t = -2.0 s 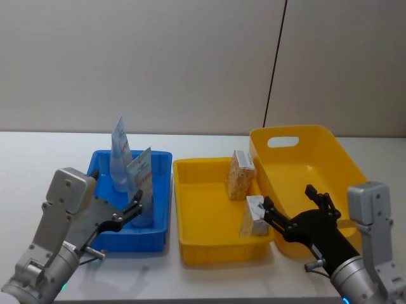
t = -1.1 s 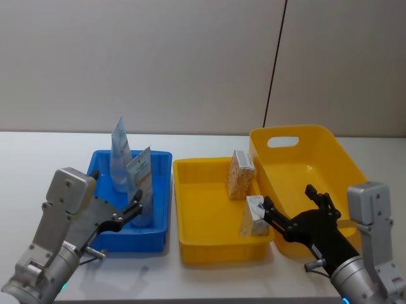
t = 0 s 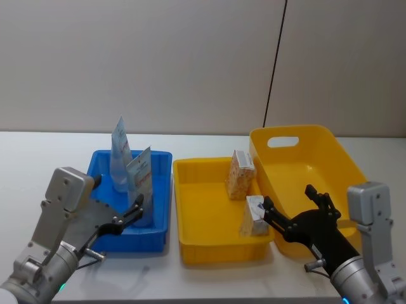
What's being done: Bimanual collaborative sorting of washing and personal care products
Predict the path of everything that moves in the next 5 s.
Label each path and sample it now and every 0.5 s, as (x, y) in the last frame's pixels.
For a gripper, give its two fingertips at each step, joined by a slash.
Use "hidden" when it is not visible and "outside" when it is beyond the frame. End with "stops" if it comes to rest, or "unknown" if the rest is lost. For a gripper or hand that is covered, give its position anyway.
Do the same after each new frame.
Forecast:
light blue facial cleanser tube: (141, 188) (141, 188) (141, 188) (141, 188) (141, 188) (141, 187) (142, 186) (143, 186) (138, 173) (131, 140) (152, 127)
robot's left gripper: (101, 177)/(140, 197) (106, 186)/(142, 202) (102, 181)/(137, 193) (116, 174)/(147, 185) (128, 167)/(158, 178) (132, 165)/(161, 175) (140, 166)/(156, 172) (144, 168)/(151, 170) (139, 156)/(146, 158) (130, 117)/(137, 120) (154, 104)/(160, 108)

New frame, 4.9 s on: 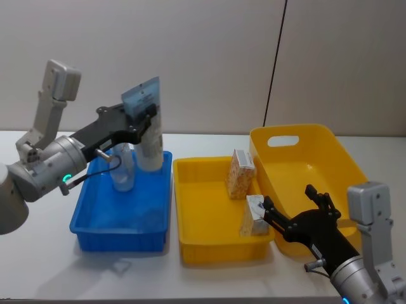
light blue facial cleanser tube: (145, 124) (180, 137) (203, 146) (212, 151) (214, 152) (215, 153) (216, 153) (215, 154) (214, 155) (219, 155) (258, 143)
robot's left gripper: (147, 103)/(154, 107) (188, 115)/(194, 119) (211, 127)/(216, 131) (218, 131)/(223, 135) (220, 132)/(225, 136) (220, 132)/(226, 137) (221, 132)/(226, 137) (220, 132)/(226, 137) (220, 131)/(227, 137) (216, 126)/(234, 142) (212, 124)/(237, 145)
robot's right gripper: (266, 198)/(307, 186) (266, 198)/(307, 186) (263, 197)/(303, 184) (253, 189)/(292, 176) (235, 189)/(273, 173) (209, 187)/(245, 166) (194, 185)/(229, 163) (193, 180)/(217, 165) (195, 178)/(213, 167) (202, 175)/(217, 166) (239, 161)/(253, 155)

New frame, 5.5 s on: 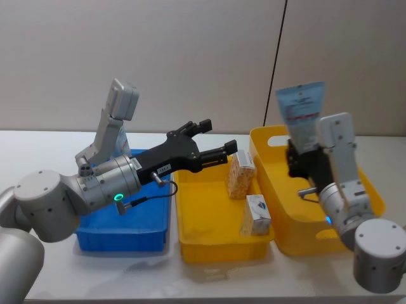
light blue facial cleanser tube: (304, 129) (324, 134) (344, 139) (345, 151) (334, 168) (327, 175) (320, 180) (314, 185) stops
robot's left gripper: (212, 124)/(237, 145) (213, 124)/(237, 145) (213, 124)/(237, 145) (213, 124)/(237, 145) (213, 124)/(237, 145) (213, 124)/(237, 145) (213, 124)/(237, 145) (206, 129)/(232, 150) (183, 144)/(212, 165) (157, 156)/(190, 177) (128, 166)/(165, 187)
robot's right gripper: (290, 140)/(303, 136) (333, 141)/(347, 139) (338, 154)/(351, 153) (332, 159)/(355, 158) (323, 160)/(364, 160) (323, 160)/(363, 159) (313, 142)/(353, 142) (306, 135)/(346, 135) (294, 155)/(334, 151) (275, 184)/(316, 174) (266, 198)/(307, 186)

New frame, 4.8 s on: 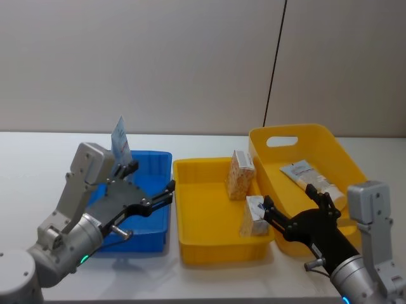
robot's left gripper: (138, 163)/(173, 184) (111, 170)/(150, 191) (98, 173)/(139, 193) stops
robot's right gripper: (266, 197)/(307, 185) (266, 198)/(307, 186) (266, 200)/(307, 187) (270, 209)/(310, 196) (266, 233)/(304, 219) (258, 245)/(296, 232) (250, 242)/(288, 230) (247, 232)/(286, 222) (241, 224)/(279, 216) (231, 221)/(268, 213) (229, 220)/(263, 212)

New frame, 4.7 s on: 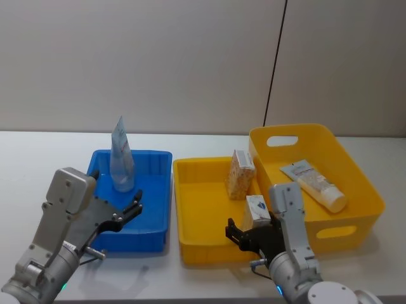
white soap box with blue logo: (255, 217) (246, 217) (245, 216) (241, 201) (267, 177) (301, 152) (334, 127) (342, 156) (336, 179) (329, 208) (328, 217)
robot's right gripper: (229, 220)/(266, 212) (231, 218)/(258, 213) (238, 217)/(251, 214) (236, 203)/(247, 201) (240, 159)/(251, 157) (286, 118)/(298, 117) (336, 122)/(348, 123) (347, 148)/(359, 149) (331, 174)/(342, 175) (316, 182)/(344, 185) (309, 177)/(348, 181)

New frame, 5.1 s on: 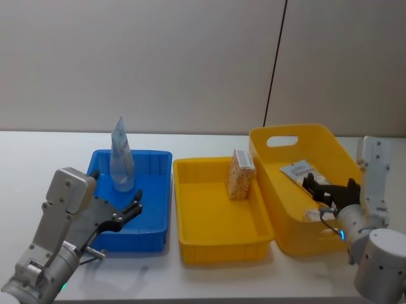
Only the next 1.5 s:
robot's right gripper: (310, 174)/(348, 178) (313, 144)/(353, 149) (319, 115)/(359, 121) (306, 135)/(347, 135)

